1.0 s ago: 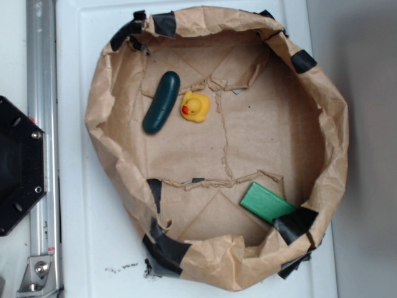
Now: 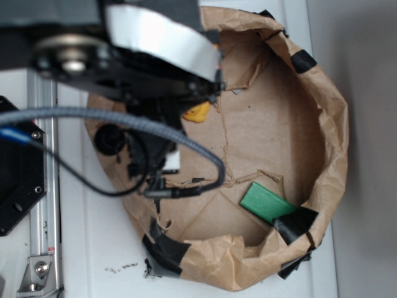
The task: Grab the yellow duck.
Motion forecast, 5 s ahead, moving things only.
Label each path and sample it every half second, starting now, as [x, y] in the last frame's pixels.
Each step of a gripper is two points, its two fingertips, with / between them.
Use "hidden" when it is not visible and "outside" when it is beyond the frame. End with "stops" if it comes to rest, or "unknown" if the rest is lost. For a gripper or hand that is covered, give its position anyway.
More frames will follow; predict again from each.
black robot gripper: [158, 166]/[163, 102] [169, 143]/[177, 87] [169, 143]/[177, 87] [187, 134]/[200, 83] [181, 126]/[197, 81] [178, 121]/[197, 80] [189, 125]/[207, 85] [189, 122]/[206, 84] [189, 119]/[204, 88] [188, 118]/[200, 94] [184, 120]/[197, 96]

